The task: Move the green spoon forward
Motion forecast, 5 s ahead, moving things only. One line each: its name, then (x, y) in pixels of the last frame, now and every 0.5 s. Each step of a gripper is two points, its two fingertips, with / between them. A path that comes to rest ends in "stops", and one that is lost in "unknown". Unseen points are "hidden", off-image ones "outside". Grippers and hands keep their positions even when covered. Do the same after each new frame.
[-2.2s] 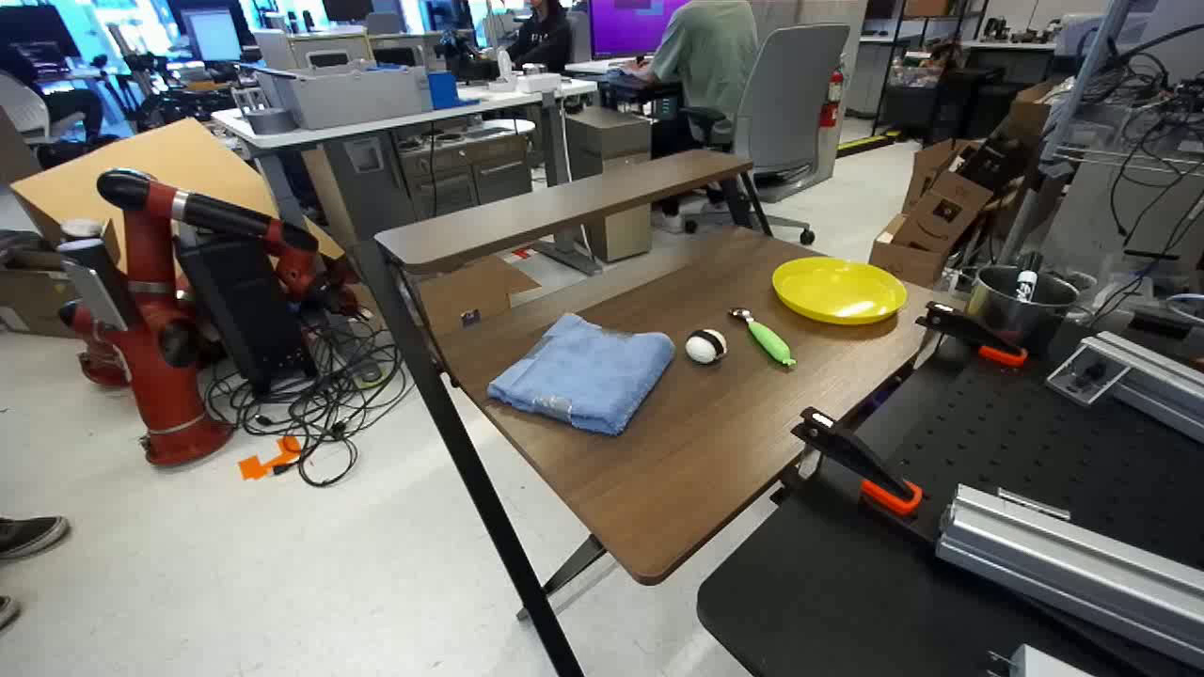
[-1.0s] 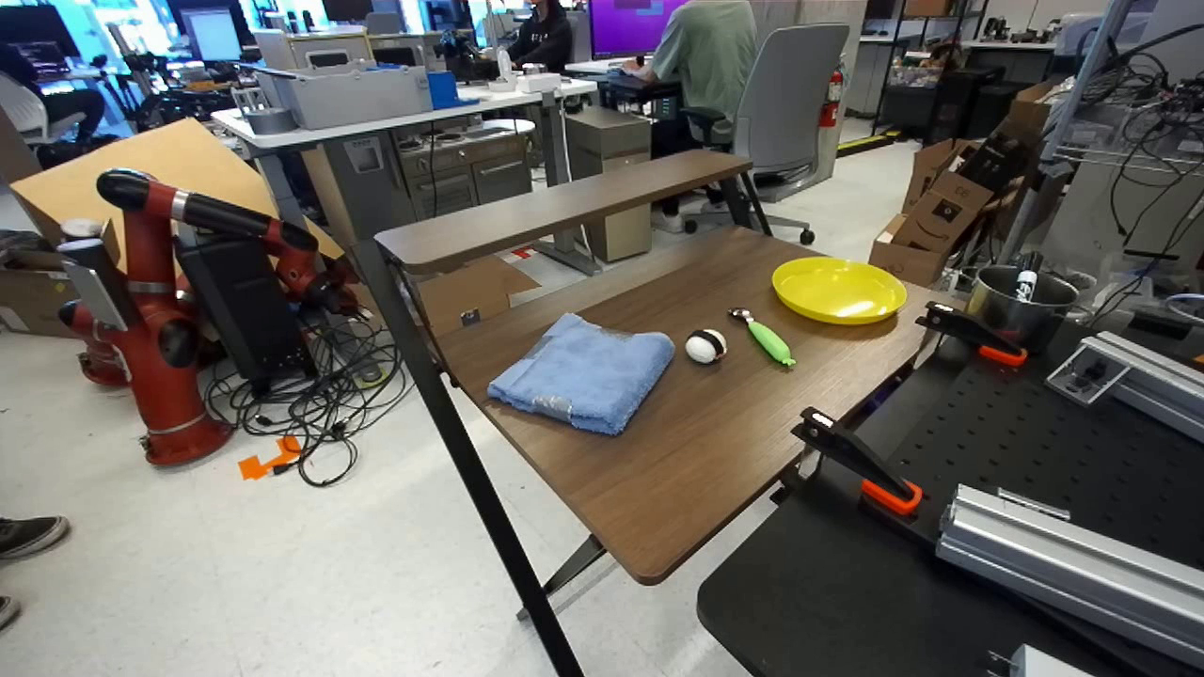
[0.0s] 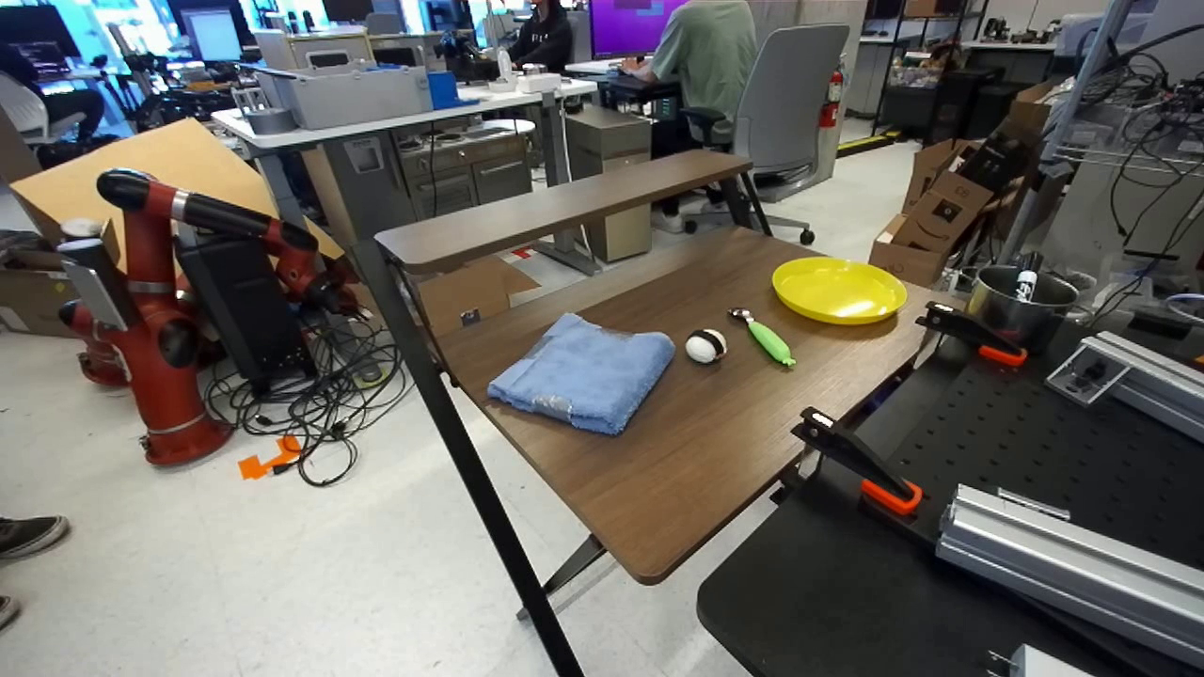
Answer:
green-handled spoon: (764, 337) (764, 337) (764, 337) (764, 337) (764, 337) (764, 337) (764, 337) (763, 336) (757, 333) (736, 284) (713, 228)
gripper: (946, 11)/(890, 17) (886, 123)/(827, 138) (849, 206)/(792, 225) (837, 252)/(783, 273) (830, 290)/(778, 312) (813, 314)/(762, 337) (793, 328)/(746, 349) (768, 334)/(749, 343) (762, 331)/(749, 337) (736, 288)/(722, 291) (720, 233)/(705, 231)

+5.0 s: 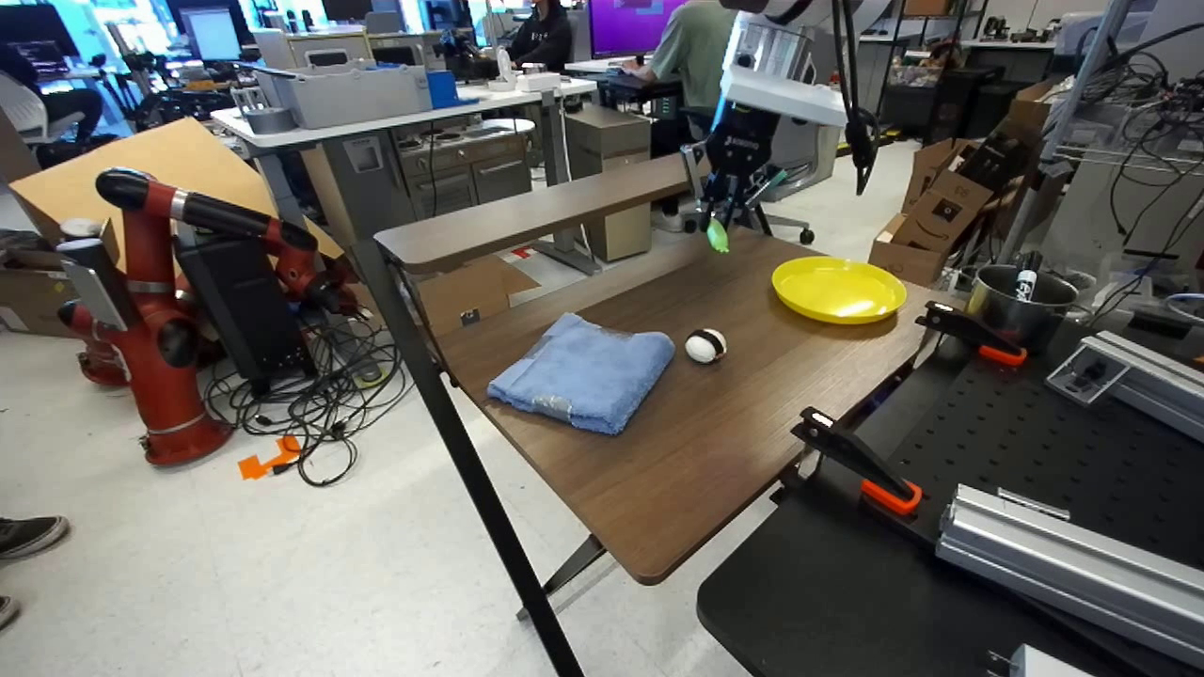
green-handled spoon: (713, 228) (704, 224) (700, 231) (697, 239) (692, 249) (682, 266) (681, 277) stops
gripper: (720, 233)/(705, 231) (710, 232)/(695, 227) (710, 244)/(697, 239) (704, 247)/(692, 242) (706, 252)/(694, 248) (694, 270)/(683, 266) (693, 284)/(680, 280) (705, 286)/(666, 275) (709, 293)/(658, 281) (708, 279)/(655, 267) (722, 262)/(663, 251)

